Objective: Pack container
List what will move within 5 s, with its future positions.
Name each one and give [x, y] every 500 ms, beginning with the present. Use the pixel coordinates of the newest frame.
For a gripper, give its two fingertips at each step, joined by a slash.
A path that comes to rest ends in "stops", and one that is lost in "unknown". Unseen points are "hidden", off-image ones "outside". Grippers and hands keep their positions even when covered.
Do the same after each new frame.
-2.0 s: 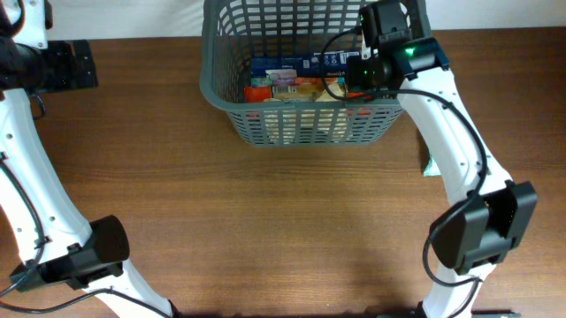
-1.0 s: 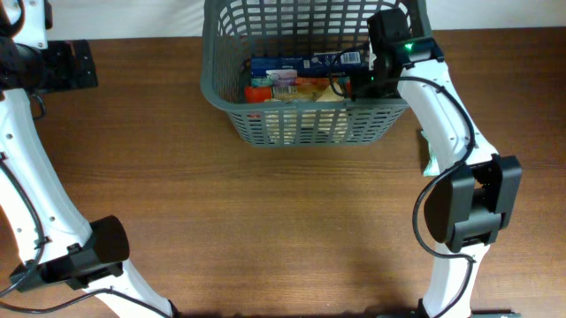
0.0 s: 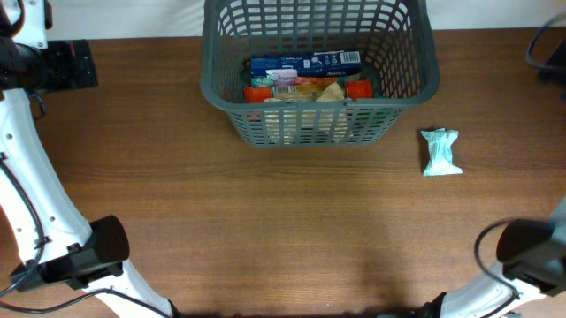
mint green snack packet: [440, 152] [440, 152] [440, 152] [441, 153] [420, 127] [381, 81] [346, 52] [330, 93] [348, 67] [358, 117] [358, 117]
robot's right gripper: [548, 73]/outside [450, 145]/[485, 156] [430, 156]/[462, 161] [434, 156]/[443, 158] [475, 145]/[475, 145] [467, 34]/[467, 34] [349, 66]/[350, 65] [335, 104]/[344, 95] [347, 54]/[383, 33] [365, 35]/[408, 13] [491, 10]/[558, 1]

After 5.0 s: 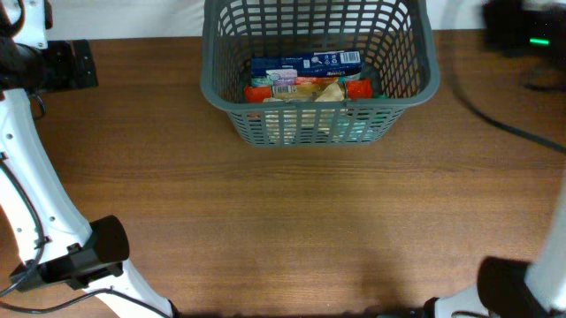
robot's left gripper: [35, 74]/[93, 67] [35, 74]/[93, 67] [35, 74]/[93, 67] [35, 74]/[93, 67] [36, 74]/[94, 67] [35, 74]/[94, 67] [35, 74]/[94, 67] [35, 74]/[94, 67] [45, 130]/[107, 121] [115, 170]/[171, 171] [137, 198]/[186, 198]
robot's right gripper: [491, 10]/[558, 1] outside outside outside [459, 163]/[525, 160] [396, 205]/[442, 196] [391, 209]/[435, 201] stops

